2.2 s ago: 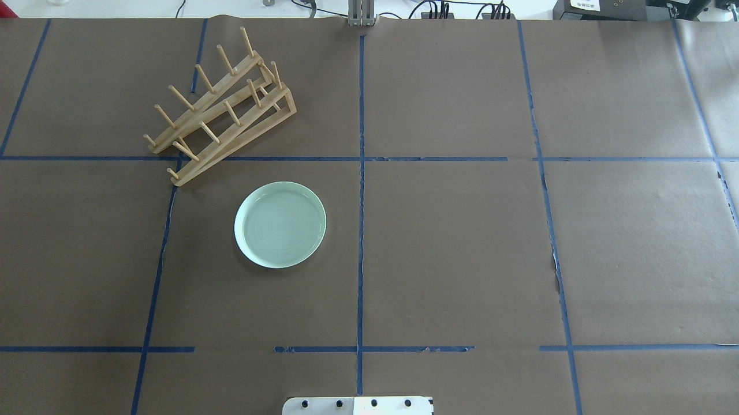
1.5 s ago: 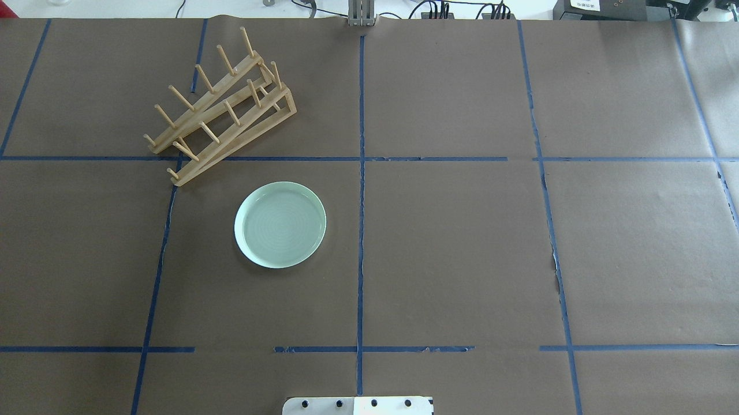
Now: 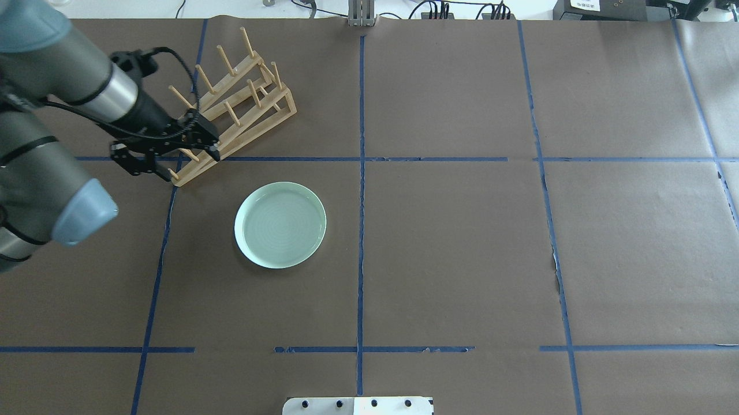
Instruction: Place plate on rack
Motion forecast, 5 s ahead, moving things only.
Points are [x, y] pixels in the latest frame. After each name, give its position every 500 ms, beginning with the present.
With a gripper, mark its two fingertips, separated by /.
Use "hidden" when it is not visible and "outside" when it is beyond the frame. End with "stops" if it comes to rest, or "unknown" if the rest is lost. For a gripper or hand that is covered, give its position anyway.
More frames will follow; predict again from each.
pale green plate: [281, 225] [281, 225] [281, 225] [278, 210] [270, 158] [262, 107] [252, 60] [238, 25] [230, 9] [229, 20] [230, 30]
robot's left gripper: [165, 175]/[210, 158] [268, 198]/[310, 185] [296, 206]/[332, 197] [305, 210]/[326, 204] [317, 205]/[318, 205] [310, 124]/[311, 124] outside outside outside outside outside

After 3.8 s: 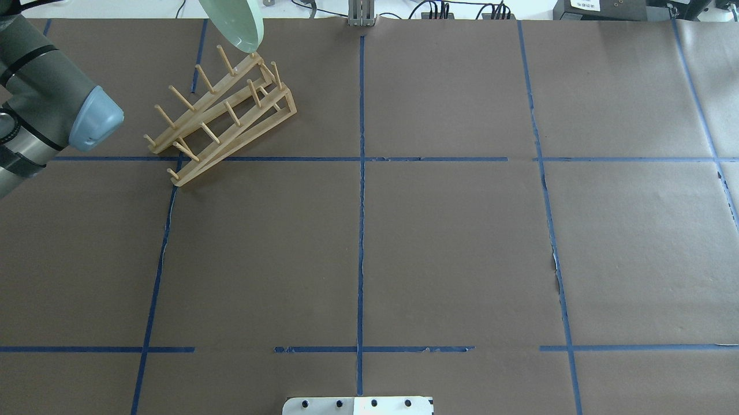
pale green plate: [230, 5] [229, 15] [229, 26] [234, 34] [239, 42] [244, 49] [248, 54] stops
robot's left gripper: outside outside outside [230, 1]/outside [238, 15]/[239, 14] [240, 24]/[241, 23] [228, 36]/[240, 10] [147, 51]/[176, 26] [9, 75]/[51, 70] outside outside

